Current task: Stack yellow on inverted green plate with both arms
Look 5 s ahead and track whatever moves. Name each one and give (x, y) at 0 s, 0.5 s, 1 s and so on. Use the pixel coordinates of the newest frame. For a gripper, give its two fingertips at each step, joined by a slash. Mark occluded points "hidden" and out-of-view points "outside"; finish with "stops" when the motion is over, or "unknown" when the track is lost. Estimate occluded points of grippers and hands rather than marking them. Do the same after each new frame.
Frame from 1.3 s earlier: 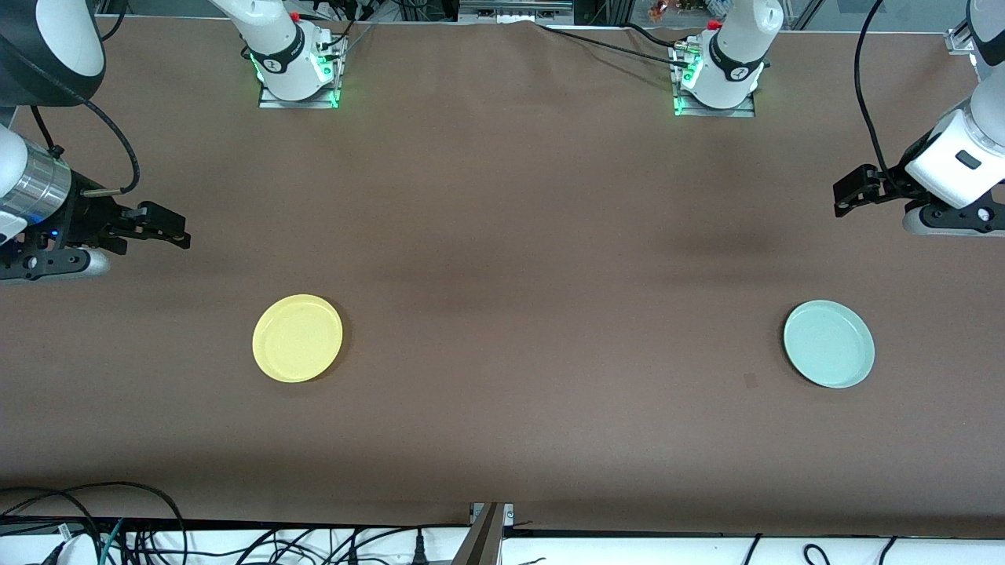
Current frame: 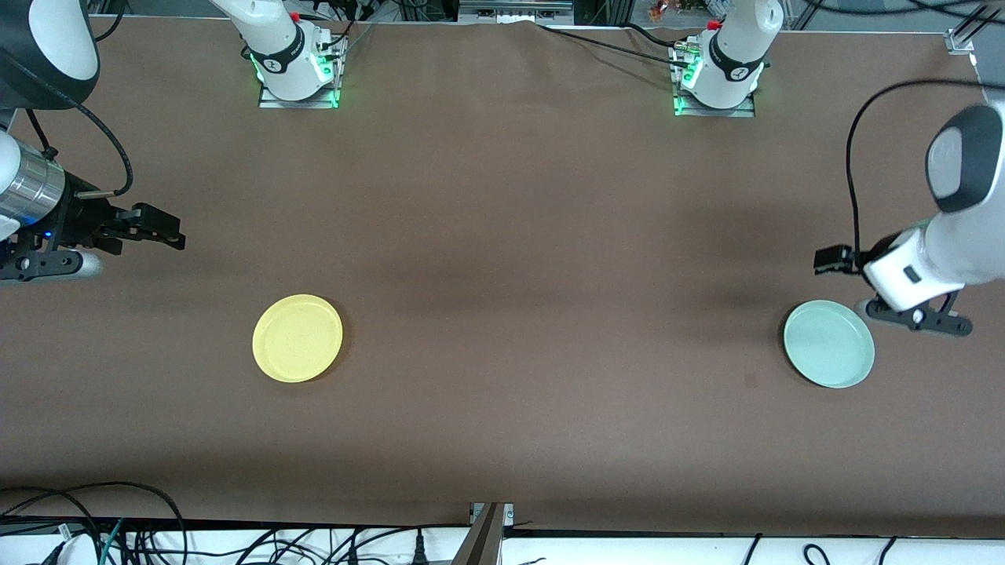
pale green plate: (829, 344) (829, 344) (829, 344) (829, 344) (825, 348) (822, 352) (808, 348) (754, 320) (675, 290) (629, 278) (598, 276)
robot's left gripper: (819, 269)/(876, 280) (842, 324)/(891, 347) (855, 342)/(897, 369) (851, 350)/(891, 377) (855, 361)/(871, 371) (865, 369)/(867, 370) (860, 380)/(862, 382) (800, 350)/(801, 352) (698, 310)/(699, 312) (640, 282)/(640, 283) (604, 274)/(604, 274)

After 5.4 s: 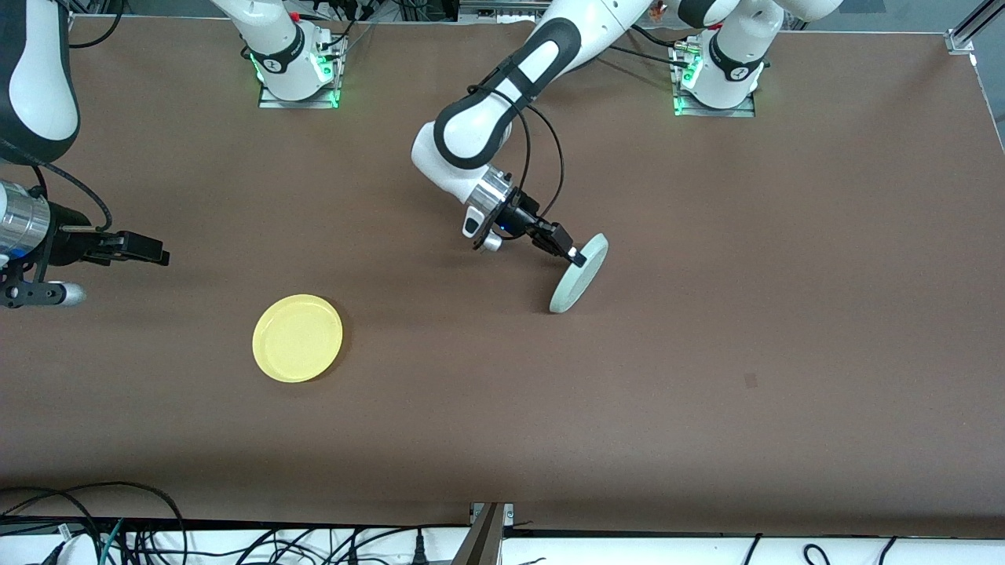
pale green plate: (579, 273) (541, 256) (504, 239) (506, 254) (507, 268) stops
robot's left gripper: (584, 263)/(585, 263) (553, 244)/(557, 243) (481, 230)/(514, 237) (459, 262)/(498, 270) (465, 281)/(508, 287) (561, 309)/(613, 305) (726, 307)/(788, 308) (805, 260)/(872, 261) (823, 230)/(887, 229) (818, 227)/(881, 227) (816, 225)/(879, 225)
robot's right gripper: (112, 260)/(165, 260) (118, 261)/(172, 259) (119, 261)/(173, 259) (113, 253)/(170, 250) (110, 253)/(168, 249) (113, 253)/(170, 250) (129, 265)/(183, 262) (193, 323)/(237, 321) (226, 347)/(266, 346) (252, 347)/(272, 346) (259, 345)/(262, 345)

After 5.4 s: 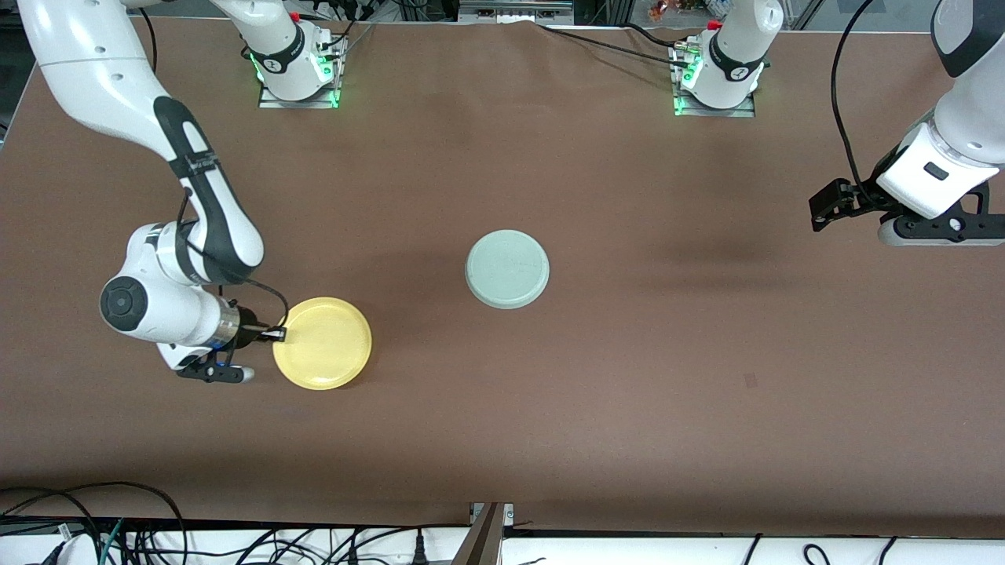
yellow plate: (322, 342) (410, 322) (481, 273) (502, 268) (508, 250) (506, 251) stops
robot's left gripper: (816, 225)/(879, 225) (815, 225)/(879, 225) (813, 224)/(876, 225) (809, 224)/(873, 225) (809, 224)/(872, 225) (808, 223)/(871, 225) (810, 224)/(874, 225) (810, 223)/(873, 224) (797, 217)/(860, 220) stops
robot's right gripper: (279, 337)/(280, 338) (368, 311)/(369, 312) (440, 261)/(441, 262) (465, 257)/(466, 257) (470, 235)/(471, 236) (472, 237)/(473, 238) (466, 248)/(467, 248) (466, 248)/(470, 249) (453, 245)/(480, 251) (422, 240)/(459, 251) (322, 269)/(363, 291)

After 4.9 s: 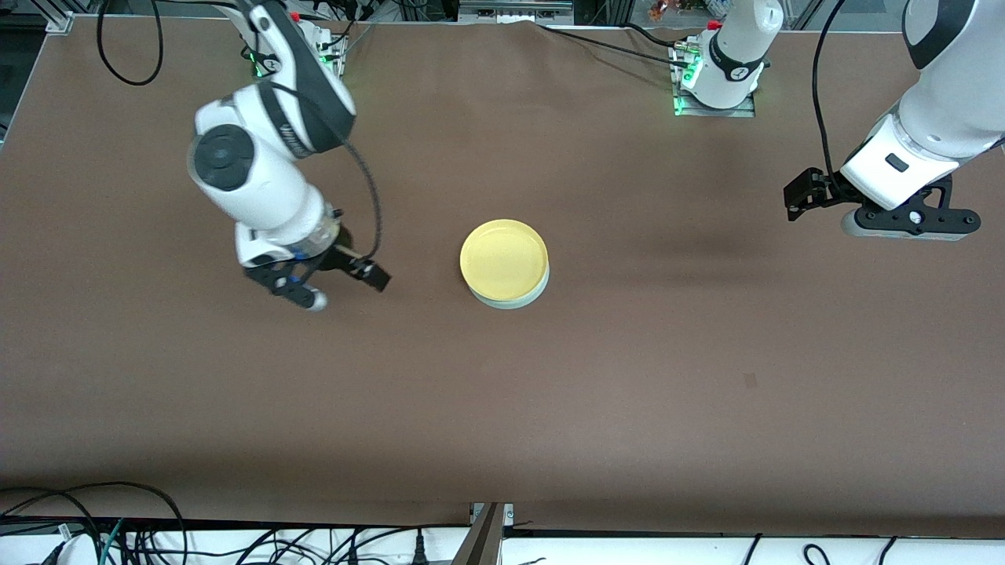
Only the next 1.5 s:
robot's right gripper: (338, 266)/(379, 287) (246, 257)/(293, 280) (165, 231)/(218, 250) (121, 165)/(181, 170)

